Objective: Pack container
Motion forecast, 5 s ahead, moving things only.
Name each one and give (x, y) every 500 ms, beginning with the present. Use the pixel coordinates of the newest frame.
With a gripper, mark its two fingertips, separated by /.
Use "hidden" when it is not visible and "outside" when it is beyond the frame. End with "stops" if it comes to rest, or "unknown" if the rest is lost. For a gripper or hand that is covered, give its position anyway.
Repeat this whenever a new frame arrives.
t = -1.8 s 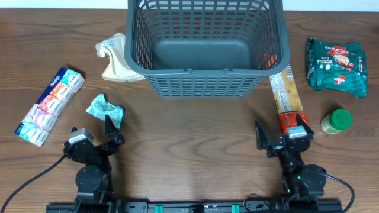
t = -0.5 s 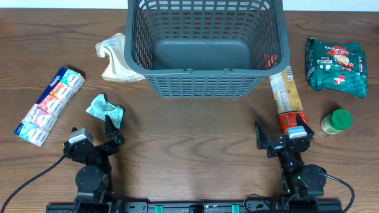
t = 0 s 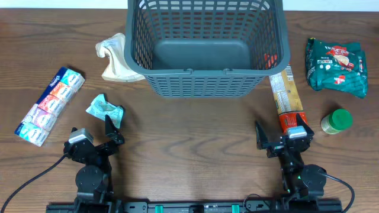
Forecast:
right gripper: (256, 121)/(298, 114) (256, 121)/(298, 114) (256, 121)/(298, 114) (273, 105)/(302, 90) (290, 89)/(307, 66) (307, 73)/(312, 43) (296, 74)/(309, 54) (285, 76)/(307, 66) (277, 82)/(303, 76) (271, 90)/(299, 86) (275, 90)/(295, 87)

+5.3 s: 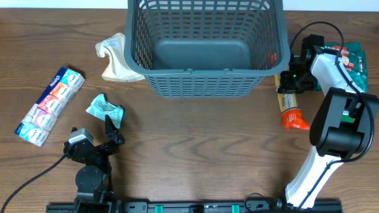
red-ended spaghetti packet: (284, 89) (286, 88) (323, 58) (332, 39) (298, 11) (232, 8) (210, 38) (208, 45) (206, 73) stops
right gripper: (279, 89)/(293, 86) (280, 88)/(295, 85) (313, 64)/(333, 64) (319, 51)/(343, 51) (291, 13)/(312, 11) (236, 20)/(245, 6) (213, 50)/(223, 34) (212, 57)/(220, 40) (208, 64)/(220, 43) (230, 35)/(236, 15) (302, 13)/(311, 2)

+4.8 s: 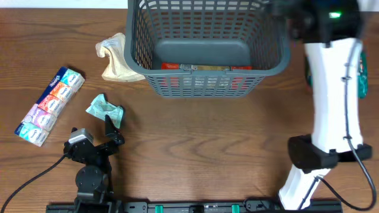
green Nescafe bag: (336, 67) (336, 67) (336, 67) (336, 67) (336, 67) (336, 67) (336, 67) (335, 67) (333, 65) (326, 54) (322, 15)
right gripper: (265, 13)/(271, 1) (356, 13)/(372, 4) (354, 38)/(364, 19) (352, 63)/(355, 35) (348, 81)/(349, 44) (343, 83)/(345, 43) (340, 82)/(341, 45) (335, 80)/(335, 51) (334, 75)/(333, 53) (337, 58)/(334, 40) (339, 25)/(335, 8)

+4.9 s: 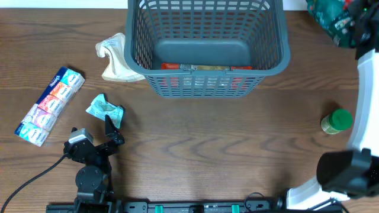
green Nescafe bag: (339, 18) (256, 4) (246, 9) (230, 23) (227, 39) (226, 49) (225, 53) stops
right gripper: (355, 27)/(351, 9) (276, 14)/(274, 1) (262, 18)/(260, 3) (239, 30)/(239, 12) (230, 41)/(230, 22) (228, 38)/(229, 16) (262, 30)/(263, 8) (328, 37)/(331, 21) (350, 83)/(348, 63) (348, 128)/(336, 92) (350, 135)/(340, 98)

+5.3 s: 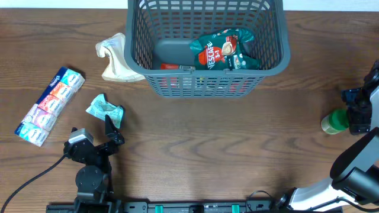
green-lidded jar: (336, 121) (336, 121) (336, 121) (336, 122) (336, 122) (337, 121) (336, 116) (334, 100) (347, 57) (323, 6) (253, 7)
right gripper: (353, 133)/(345, 95) (346, 135)/(338, 99) (340, 138)/(334, 103) (337, 138)/(332, 107) (337, 134)/(333, 109) (339, 132)/(334, 108) (338, 127)/(333, 104) (337, 113)/(330, 90) (347, 69)/(339, 50) (317, 20)/(320, 1) (242, 17)/(262, 5)

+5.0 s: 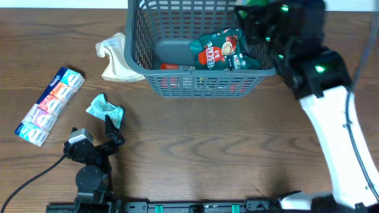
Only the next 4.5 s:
green-lidded jar: (253, 7) (235, 30) (223, 40) (198, 43) (177, 45) stops
left gripper: (74, 128)/(108, 116) (74, 128)/(108, 116) (74, 128)/(108, 116) (74, 128)/(108, 116) (74, 128)/(108, 116) (74, 128)/(108, 116) (74, 130)/(109, 119) (74, 133)/(111, 126) (51, 104)/(101, 106) (48, 69)/(101, 70)
right gripper: (242, 17)/(262, 5) (226, 38)/(239, 21) (217, 53)/(226, 24) (214, 47)/(225, 15) (257, 35)/(269, 7) (330, 31)/(345, 7) (345, 36)/(367, 9) stops

